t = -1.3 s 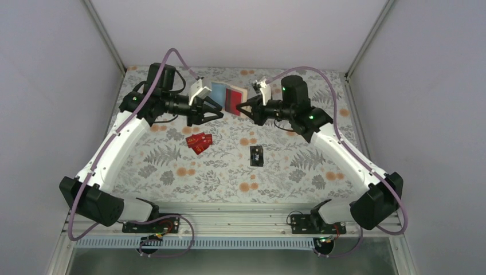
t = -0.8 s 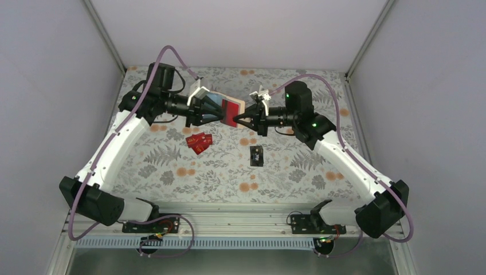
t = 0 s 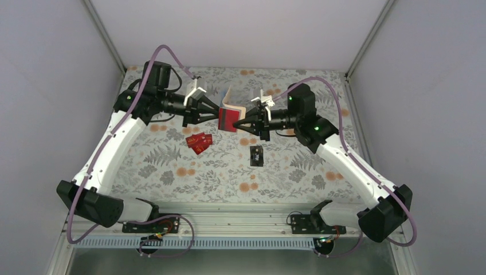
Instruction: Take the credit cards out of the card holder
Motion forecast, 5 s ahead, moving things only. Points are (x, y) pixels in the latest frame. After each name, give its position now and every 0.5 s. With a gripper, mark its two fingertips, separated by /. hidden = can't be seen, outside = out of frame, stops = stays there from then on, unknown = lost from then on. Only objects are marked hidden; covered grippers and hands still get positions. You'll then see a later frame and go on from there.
beige card holder with blue sleeves: (232, 110) (228, 105) (227, 105) (227, 108) (226, 107) (226, 107) (226, 106) (246, 93) (252, 92) (260, 108) (269, 122)
red credit card: (229, 119) (229, 113) (230, 111) (228, 114) (226, 114) (225, 113) (224, 112) (199, 109) hidden hidden (195, 131)
robot's left gripper: (221, 112)/(221, 115) (218, 105)/(218, 110) (221, 105)/(222, 111) (225, 114)/(225, 114) (222, 114)/(222, 115) (220, 112)/(220, 115) (217, 113)/(217, 113) (195, 107)/(195, 107) (191, 125)/(192, 127) (194, 111)/(206, 131) (161, 111)/(180, 120)
robot's right gripper: (233, 124)/(233, 123) (235, 115)/(235, 114) (235, 115)/(235, 114) (234, 118)/(235, 115) (235, 117)/(235, 116) (237, 116)/(237, 116) (239, 116)/(239, 115) (256, 105)/(257, 104) (262, 103)/(262, 103) (268, 109)/(269, 109) (281, 116)/(295, 123)

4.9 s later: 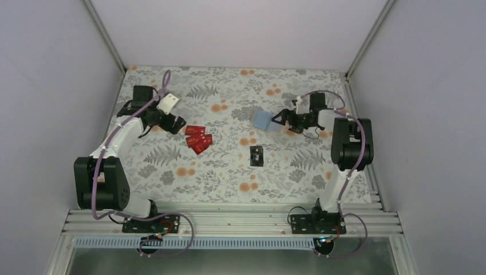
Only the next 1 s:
robot's left gripper: (168, 111)/(185, 122) (140, 109)/(162, 110) (148, 124)/(171, 127)
robot's right gripper: (273, 119)/(284, 125) (311, 107)/(332, 112) (310, 127)/(332, 132)

